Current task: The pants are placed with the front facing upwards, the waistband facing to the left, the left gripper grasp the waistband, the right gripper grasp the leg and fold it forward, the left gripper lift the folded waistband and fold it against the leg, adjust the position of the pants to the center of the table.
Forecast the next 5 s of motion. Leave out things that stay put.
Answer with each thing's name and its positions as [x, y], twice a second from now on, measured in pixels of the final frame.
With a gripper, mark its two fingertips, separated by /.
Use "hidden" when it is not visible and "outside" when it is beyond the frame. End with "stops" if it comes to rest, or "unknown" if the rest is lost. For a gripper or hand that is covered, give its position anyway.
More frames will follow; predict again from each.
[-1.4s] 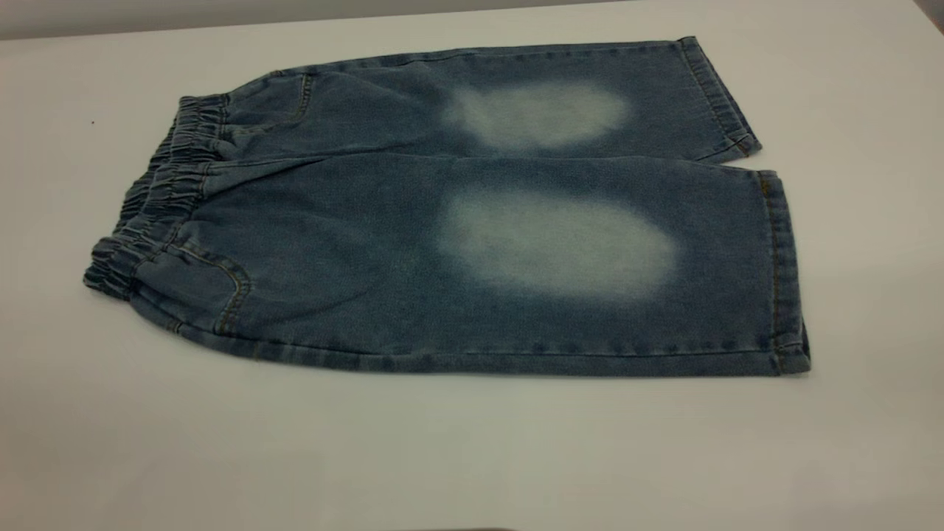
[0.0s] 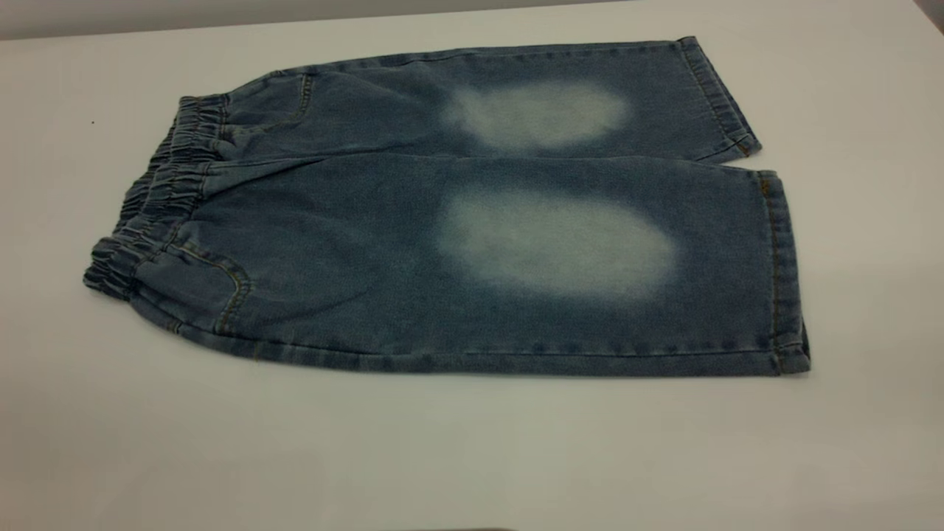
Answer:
left gripper: outside outside outside outside [18, 126]/[0, 161] [64, 188]/[4, 222] [101, 237]/[24, 269] [132, 272]/[45, 305] [127, 275]/[82, 295] [115, 269]/[105, 277] [84, 214]/[72, 221]

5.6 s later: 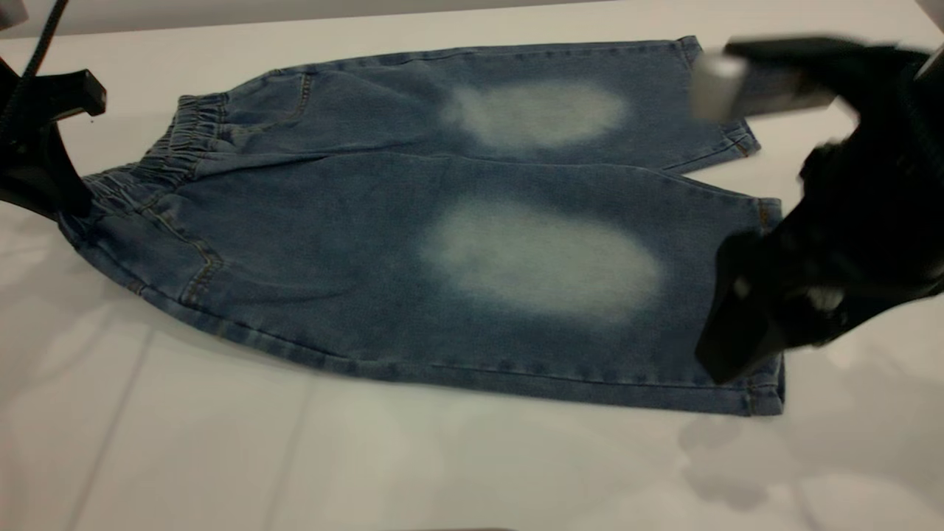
blue denim pants: [454, 220] [454, 220] [454, 220] [454, 220] [447, 188] [436, 132] [436, 116] [430, 87] [425, 78] [422, 77] [416, 91]
left gripper: [86, 211]/[74, 218] [86, 211]/[74, 218] [87, 211]/[75, 218] [86, 207]/[74, 214] [87, 158]/[76, 166] [91, 78]/[80, 85] [132, 55]/[122, 63] [145, 11]/[133, 13] [148, 21]/[102, 39] [153, 46]/[64, 88] [153, 41]/[52, 87]
right gripper: [712, 378]/[785, 336] [722, 426]/[785, 390] [730, 420]/[770, 398] [745, 398]/[758, 390] [736, 283]/[748, 275] [713, 86]/[722, 78] [671, 29]/[679, 20] outside outside outside outside

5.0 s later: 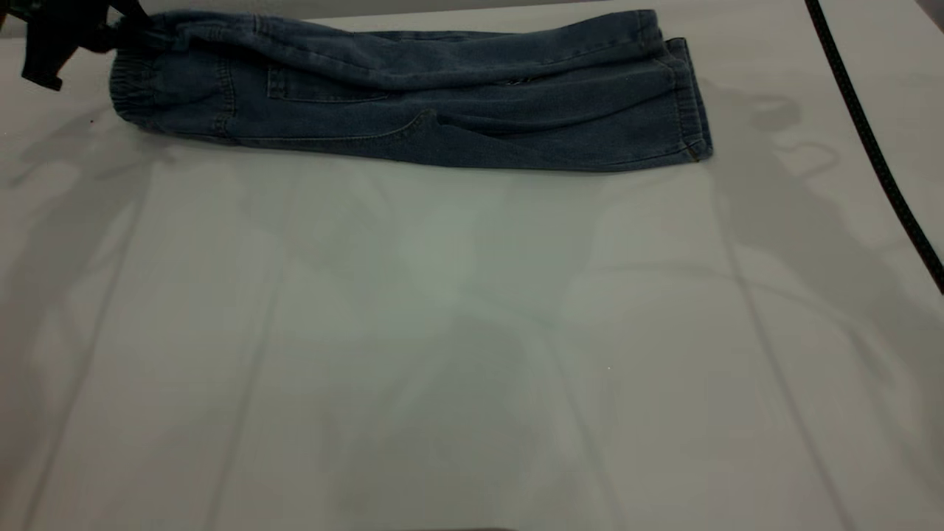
blue denim pants: [416, 91] [413, 86] [413, 86] [413, 86] [413, 86] [413, 86] [415, 86] [420, 86] [423, 87] [426, 88] [437, 89]
left gripper: [153, 41]/[52, 87] outside outside [97, 26]/[44, 25] [126, 44]/[72, 46] [155, 62]/[101, 67] [182, 74]/[144, 80] [196, 77]/[180, 81] outside outside outside
right gripper: outside [635, 29]/[712, 19] [588, 63]/[668, 47] outside outside outside [398, 41]/[482, 25] [400, 62]/[480, 46] [405, 110]/[476, 93] [409, 159]/[472, 140] [416, 153]/[478, 140]

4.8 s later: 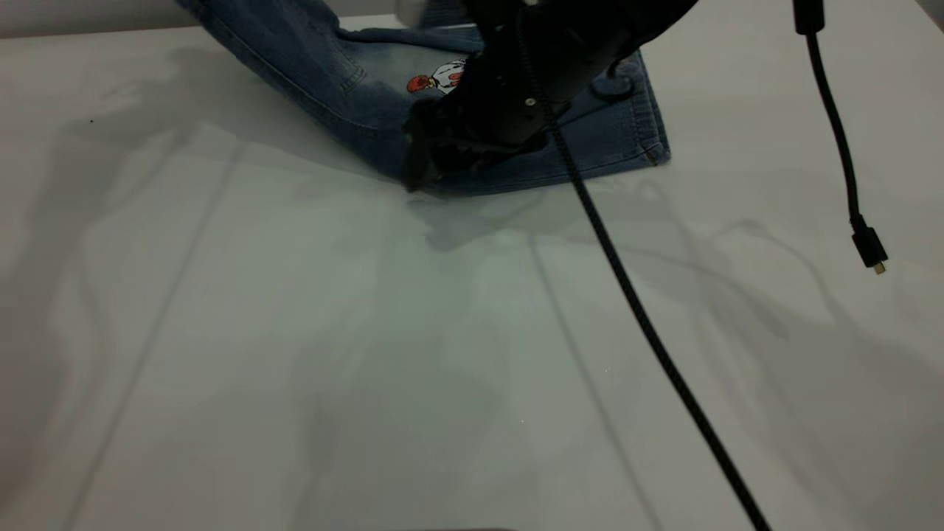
blue denim pants: [428, 89] [450, 90] [482, 93] [519, 104] [532, 106] [540, 108] [539, 110] [529, 124] [514, 154] stops
left gripper: outside outside outside outside outside [497, 30]/[440, 0] [512, 112]/[453, 82] [499, 141]/[440, 118] [473, 153]/[416, 126] [482, 16]/[428, 0] outside
right gripper: [411, 187]/[469, 168] [422, 103]/[491, 98] [512, 20]/[579, 23] [599, 15]/[673, 15] outside outside outside outside outside outside outside

